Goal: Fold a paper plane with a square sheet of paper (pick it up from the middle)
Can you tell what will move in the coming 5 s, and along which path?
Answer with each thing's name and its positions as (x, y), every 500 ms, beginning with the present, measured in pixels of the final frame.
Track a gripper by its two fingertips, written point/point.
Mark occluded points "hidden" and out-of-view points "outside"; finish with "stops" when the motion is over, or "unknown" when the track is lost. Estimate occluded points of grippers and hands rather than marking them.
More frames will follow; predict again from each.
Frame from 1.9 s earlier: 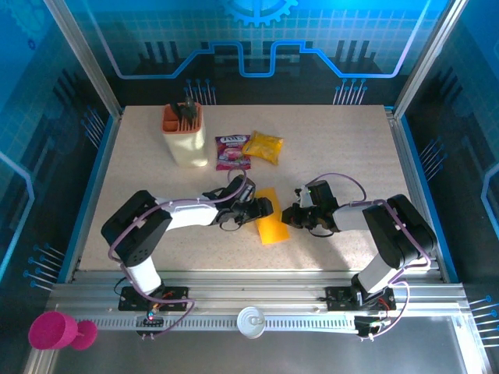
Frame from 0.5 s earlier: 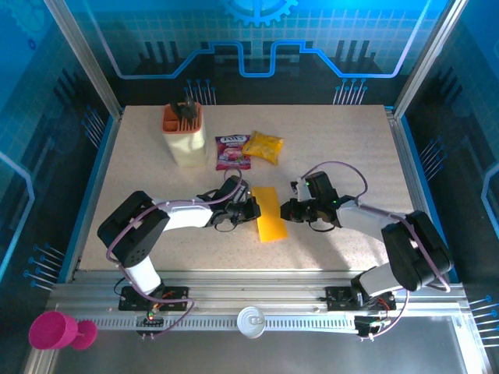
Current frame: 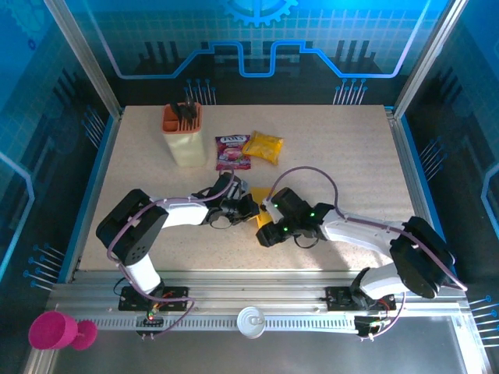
robot's left gripper: (259, 213)/(259, 213) (259, 214)/(259, 214) (259, 215)/(259, 215) (256, 214)/(258, 213) (252, 198)/(254, 197) (261, 198)/(261, 198) (259, 205)/(259, 205) stops
robot's right gripper: (261, 237)/(272, 230) (261, 241)/(269, 234) (264, 236)/(266, 235) (266, 234)/(266, 234) (263, 237)/(263, 237) (261, 239)/(261, 239) (261, 232)/(262, 232) (261, 225)/(261, 225) (263, 222)/(263, 222) (262, 221)/(262, 221) (268, 229)/(268, 229)

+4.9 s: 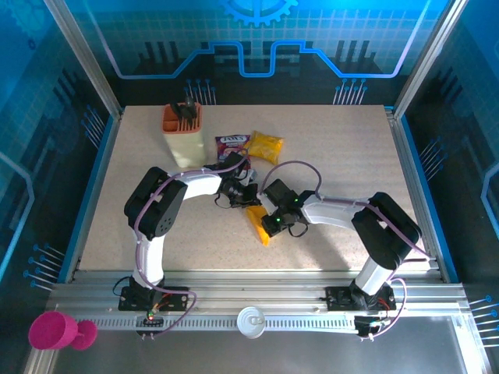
robot's left gripper: (258, 205)/(258, 205) (258, 206)/(258, 205) (258, 205)/(259, 205) (259, 205)/(259, 205) (259, 205)/(259, 205) (248, 193)/(248, 193) (252, 217)/(252, 217) stops

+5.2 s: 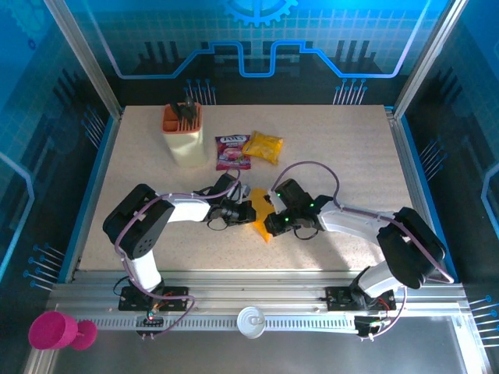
robot's right gripper: (267, 227)/(268, 227) (257, 236)/(257, 236) (262, 234)/(262, 234) (259, 231)/(260, 231) (261, 231)/(261, 231) (263, 229)/(263, 229) (263, 232)/(263, 232) (265, 237)/(265, 237) (265, 235)/(265, 235) (265, 239)/(265, 239) (266, 239)/(266, 239)

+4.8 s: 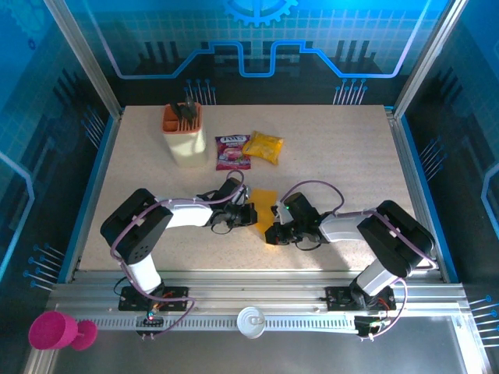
orange folded paper: (264, 213) (264, 213) (264, 213) (265, 213) (265, 213) (266, 211) (268, 210) (269, 212) (270, 214) (270, 222) (270, 224)
robot's left gripper: (255, 220)/(255, 220) (259, 218)/(259, 218) (262, 228)/(262, 228) (259, 223)/(259, 223) (251, 213)/(251, 213) (234, 201)/(234, 201) (260, 194)/(260, 194) (259, 196)/(259, 196) (257, 201)/(257, 201) (248, 218)/(249, 217) (268, 221)/(268, 221)
robot's right gripper: (266, 240)/(266, 240) (266, 239)/(266, 239) (267, 239)/(267, 239) (267, 240)/(267, 240) (267, 240)/(267, 240) (271, 238)/(271, 238) (273, 237)/(273, 237) (276, 233)/(278, 233) (281, 231)/(282, 231) stops

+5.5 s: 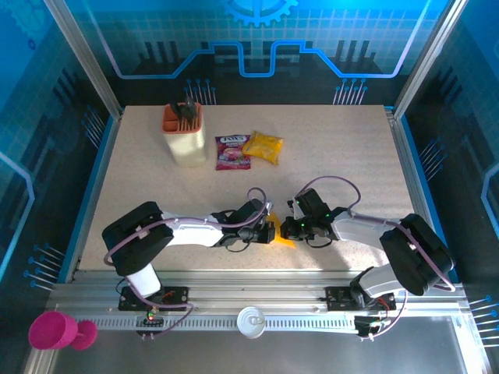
robot's left gripper: (273, 233)/(273, 233) (272, 232)/(272, 232) (271, 231)/(271, 231) (271, 230)/(271, 230) (266, 229)/(266, 229) (251, 227)/(251, 227) (276, 233)/(276, 233) (264, 232)/(264, 232) (257, 220)/(257, 220) (270, 231)/(270, 231) (269, 229)/(269, 229)

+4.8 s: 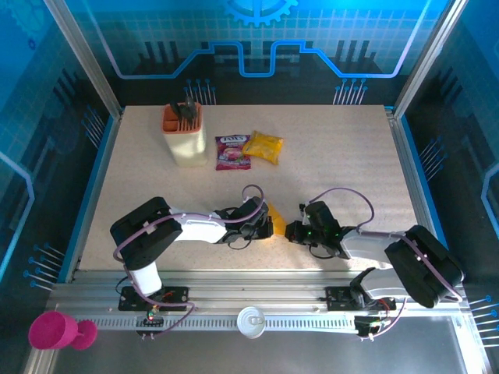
robot's left gripper: (269, 229)/(269, 229) (268, 228)/(268, 228) (263, 225)/(263, 225) (262, 226)/(262, 226) (250, 214)/(261, 211) (243, 225)/(255, 219) (244, 225)/(255, 219) (245, 221)/(252, 217) stops
robot's right gripper: (287, 233)/(288, 233) (299, 236)/(303, 237) (295, 233)/(295, 233) (278, 228)/(278, 228) stops

